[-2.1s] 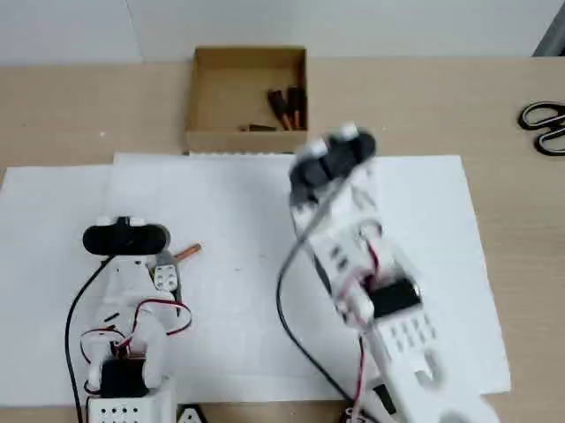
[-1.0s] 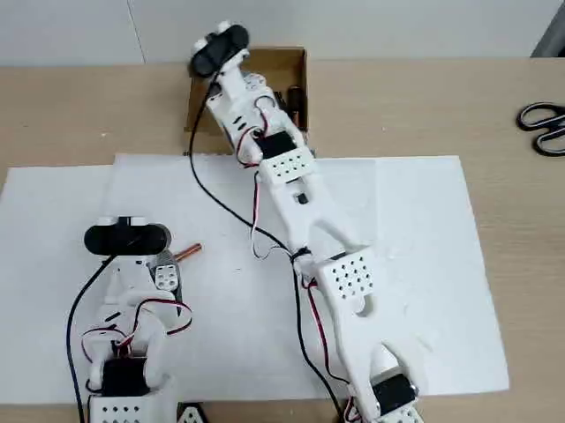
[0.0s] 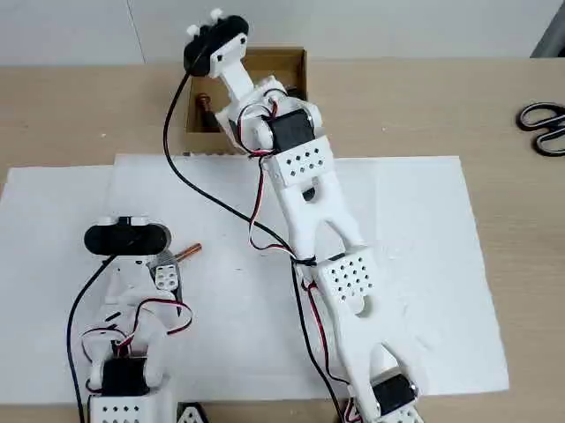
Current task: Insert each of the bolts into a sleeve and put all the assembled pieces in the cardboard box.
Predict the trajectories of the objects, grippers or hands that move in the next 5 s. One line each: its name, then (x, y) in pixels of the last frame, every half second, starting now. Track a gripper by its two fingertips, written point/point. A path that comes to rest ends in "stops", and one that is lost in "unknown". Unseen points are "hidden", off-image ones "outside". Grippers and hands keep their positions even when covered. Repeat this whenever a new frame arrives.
black sleeve: (312, 195) (312, 195) (312, 195) (312, 195) (312, 195) (314, 192) (319, 172) hidden hidden hidden (407, 275)
left gripper: (151, 227)/(159, 227) (151, 227)/(159, 227) (151, 227)/(159, 227) (151, 227)/(159, 227) (151, 227)/(159, 227) (151, 227)/(159, 227) (152, 227)/(160, 227) (140, 236)/(148, 236) (127, 237)/(135, 237) (133, 251)/(153, 256) (141, 253)/(168, 269)
right gripper: (231, 117)/(258, 97) (251, 140)/(277, 125) (271, 163)/(296, 154) (293, 183)/(319, 179) (300, 193)/(325, 186) (310, 199)/(320, 185) (314, 177)/(324, 165) (339, 204)/(350, 194) (382, 253)/(395, 251) (398, 280)/(412, 285) (396, 278)/(412, 285)

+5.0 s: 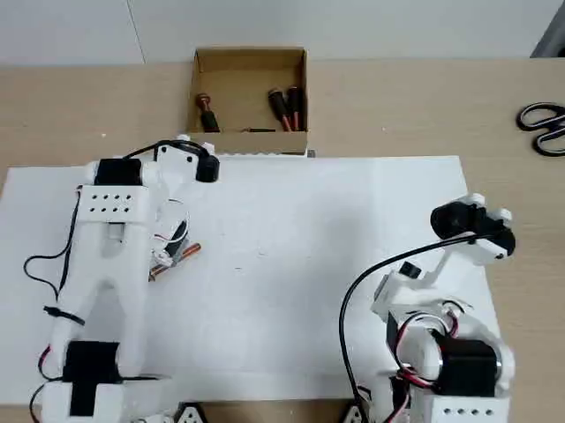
copper bolt: (171, 262) (171, 262) (171, 262) (171, 255) (170, 244) (170, 233) (176, 208) (164, 211) (169, 229) (164, 224) (164, 224)
left gripper: (141, 253)/(168, 269) (143, 251)/(168, 267) (146, 249)/(168, 266) (150, 245)/(169, 260) (155, 238)/(170, 250) (160, 231)/(171, 241) (169, 215)/(183, 217) (161, 224)/(171, 212) (157, 229)/(171, 211) (159, 233)/(204, 195) (134, 225)/(172, 220)

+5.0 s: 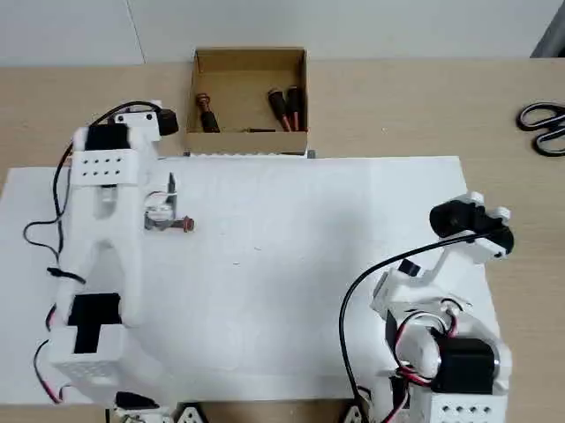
black sleeve: (406, 273) (406, 272) (406, 271) (406, 271) (406, 271) (406, 271) (401, 269) (378, 259) hidden (284, 283) (275, 286)
copper bolt: (164, 224) (164, 224) (164, 224) (164, 224) (165, 220) (171, 203) (180, 182) (207, 148) (217, 192) (218, 234) (236, 256)
left gripper: (134, 225)/(172, 220) (145, 217)/(171, 222) (156, 210)/(169, 224) (166, 207)/(169, 228) (173, 212)/(175, 232) (179, 199)/(181, 214) (188, 181)/(191, 191) (204, 145)/(215, 151) (205, 175)/(219, 178) (200, 217)/(217, 215) (217, 239)/(236, 235)
right gripper: (395, 276)/(411, 283) (395, 275)/(411, 282) (395, 274)/(411, 281) (395, 273)/(411, 280) (395, 273)/(411, 280) (395, 273)/(411, 280) (391, 271)/(407, 277) (368, 263)/(386, 262) (331, 263)/(347, 256) (293, 281)/(308, 271) (267, 295)/(282, 284)

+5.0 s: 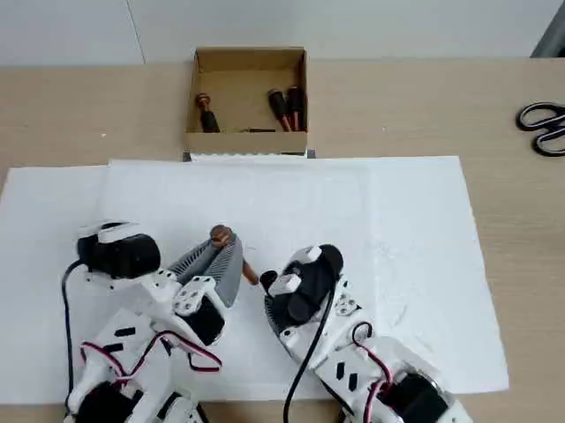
black sleeve: (275, 286) (267, 292) (267, 288) (260, 283) (263, 278) (267, 286) (301, 258) (324, 249) hidden hidden (281, 84)
copper bolt: (236, 256) (239, 258) (253, 271) (259, 280) (262, 278) (271, 287) (304, 262) (326, 253) hidden hidden (281, 85)
left gripper: (217, 239)/(236, 235) (220, 241)/(239, 237) (237, 254)/(255, 252) (241, 262)/(275, 264) (245, 269)/(279, 277) (218, 252)/(253, 260) (160, 239)/(170, 240) (158, 233)/(167, 233) stops
right gripper: (267, 295)/(282, 284) (260, 302)/(275, 289) (258, 298)/(274, 286) (255, 294)/(270, 281) (260, 290)/(275, 278) (260, 291)/(275, 278) (293, 266)/(309, 256) (315, 257)/(332, 249) (319, 233)/(336, 226) (299, 173)/(316, 167) (274, 93)/(290, 88)

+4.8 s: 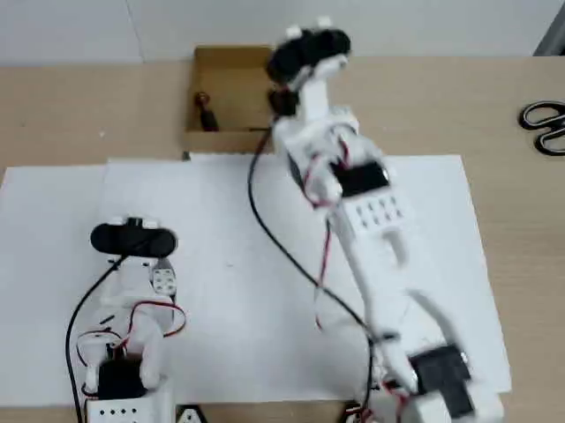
black sleeve: (284, 102) (276, 56) (266, 87) (248, 115) (245, 120) stops
copper bolt: (284, 102) (276, 58) (267, 88) (252, 116) (247, 121) stops
right gripper: (277, 112)/(294, 107) (268, 65)/(284, 61) (268, 83)/(292, 76) (267, 92)/(302, 83) (259, 65)/(298, 53) (280, 54)/(326, 43) (355, 71)/(407, 64) (421, 120)/(474, 116) (402, 244)/(437, 241) (374, 266)/(392, 263) (369, 275)/(379, 273)

